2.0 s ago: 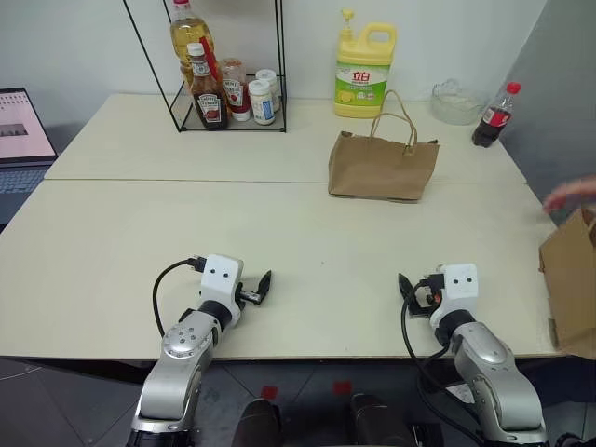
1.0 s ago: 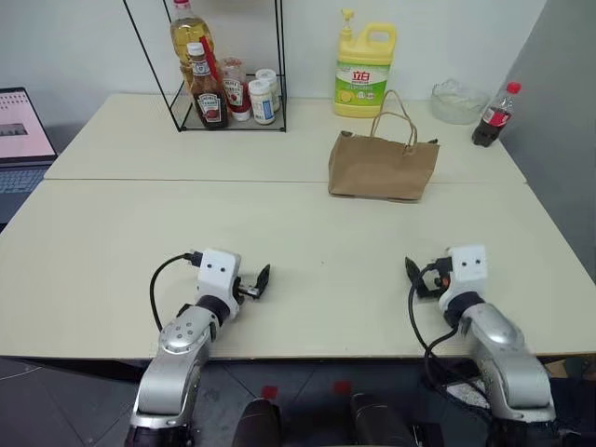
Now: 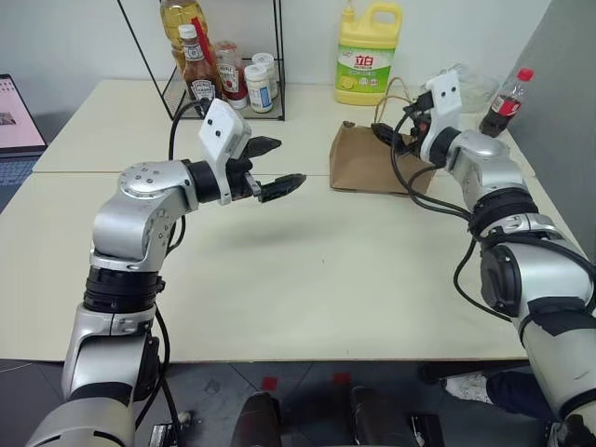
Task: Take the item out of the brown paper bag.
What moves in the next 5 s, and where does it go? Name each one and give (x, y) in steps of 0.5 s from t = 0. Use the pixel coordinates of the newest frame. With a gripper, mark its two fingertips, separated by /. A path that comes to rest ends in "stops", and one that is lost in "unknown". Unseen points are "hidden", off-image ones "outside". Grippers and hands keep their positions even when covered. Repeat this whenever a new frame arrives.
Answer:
brown paper bag: (384, 156) (381, 156) (377, 156) (372, 163) (346, 163) (312, 178) (292, 170) (266, 192) (284, 187) (284, 198) (285, 198)
left gripper: (306, 177)/(281, 142) (301, 177)/(274, 142) (298, 173)/(270, 139) (296, 181)/(268, 148) (294, 183)/(264, 152) (292, 213)/(259, 188) (270, 241)/(226, 233) (268, 244)/(223, 237) (272, 245)/(226, 237) (277, 238)/(233, 229) (279, 238)/(235, 226)
right gripper: (372, 126)/(406, 108) (363, 122)/(389, 110) (374, 114)/(380, 110) (351, 84)/(355, 80) (333, 70)/(336, 66) (282, 87)/(285, 82) (244, 78)/(247, 74) (227, 97)/(230, 92) (226, 107)/(229, 102) (238, 142)/(240, 137) (266, 162)/(271, 139)

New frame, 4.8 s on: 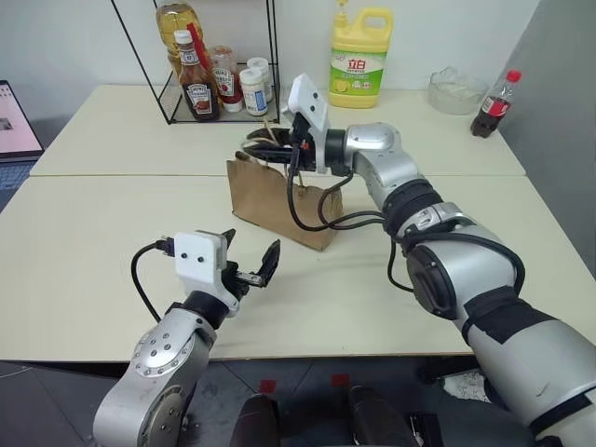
brown paper bag: (284, 198) (286, 197) (292, 200) (283, 218) (274, 235) (268, 249) (268, 249) (268, 249) (269, 247) (281, 230) (292, 214)
left gripper: (279, 240)/(235, 229) (277, 235)/(235, 222) (258, 199)/(224, 173) (254, 217)/(233, 185) (250, 235)/(241, 198) (238, 261)/(240, 219) (223, 285)/(233, 241) (226, 288)/(236, 253) (249, 247)/(250, 234) (260, 202)/(259, 198) (266, 183)/(264, 179)
right gripper: (242, 149)/(247, 136) (301, 182)/(308, 142) (344, 196)/(358, 156) (344, 210)/(365, 179) (345, 224)/(373, 201) (340, 237)/(372, 218) (342, 240)/(374, 219) (346, 243)/(377, 221) (348, 277)/(367, 240) (314, 308)/(315, 260) (267, 298)/(262, 258)

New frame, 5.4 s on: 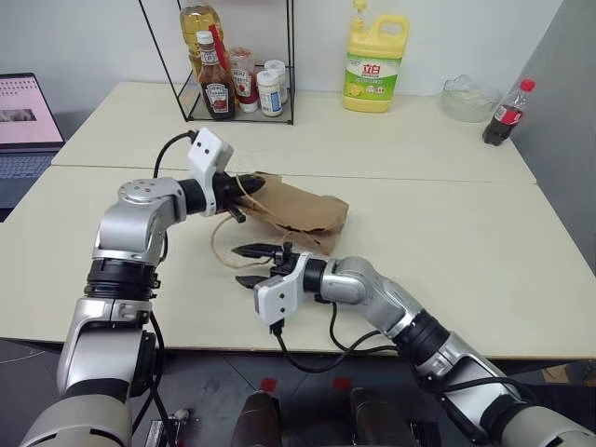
brown paper bag: (293, 214) (296, 218) (293, 214) (294, 213) (296, 214) (295, 214) (294, 214) (296, 213) (302, 213) (305, 219) (302, 222)
orange soda bottle: hidden (295, 234) (292, 227) (292, 223) (292, 220) (292, 221) (291, 221) (292, 219) (298, 219) (306, 226) (306, 231)
left gripper: (265, 183)/(264, 179) (267, 175)/(265, 171) (260, 129)/(258, 126) (267, 131)/(265, 127) (277, 147)/(276, 143) (278, 145)/(276, 142) (278, 144)/(276, 140) (279, 144)/(277, 140) (282, 145)/(280, 142) stops
right gripper: (236, 278)/(232, 250) (281, 298)/(282, 294) (308, 308)/(310, 304) (326, 313)/(326, 287) (343, 318)/(342, 265) (312, 247)/(315, 220) (281, 199)/(283, 191) (278, 207)/(281, 194) (297, 227)/(308, 201) (303, 243)/(312, 211) (303, 249)/(304, 215)

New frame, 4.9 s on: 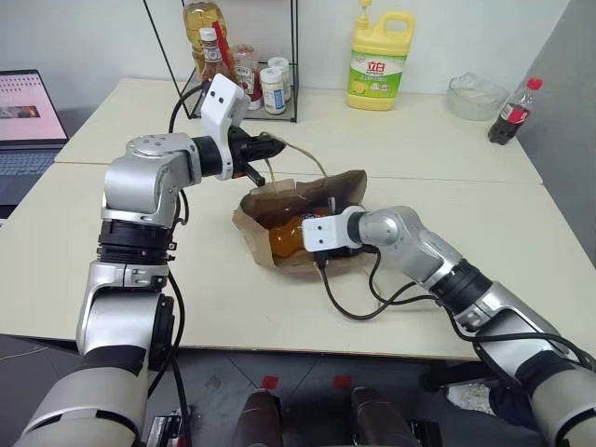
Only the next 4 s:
brown paper bag: (303, 222) (305, 221) (318, 216) (318, 216) (320, 211) (313, 211) (312, 211) (310, 208) (315, 208)
orange soda bottle: (306, 232) (307, 228) (322, 223) (346, 182) (437, 133) (446, 234) (445, 237) stops
left gripper: (286, 145)/(283, 142) (285, 145)/(283, 141) (284, 145)/(282, 141) (286, 148)/(284, 144) (289, 146)/(287, 143) (291, 147)/(288, 143) (281, 149)/(275, 144) (261, 161)/(234, 148) (235, 242)/(194, 234)
right gripper: (304, 250)/(305, 215) (302, 245)/(302, 214) (322, 241)/(322, 205) (344, 204)/(353, 160) (423, 158)/(451, 121) (444, 250)/(453, 220) (436, 251)/(450, 214) (412, 235)/(440, 205) (407, 244)/(448, 232)

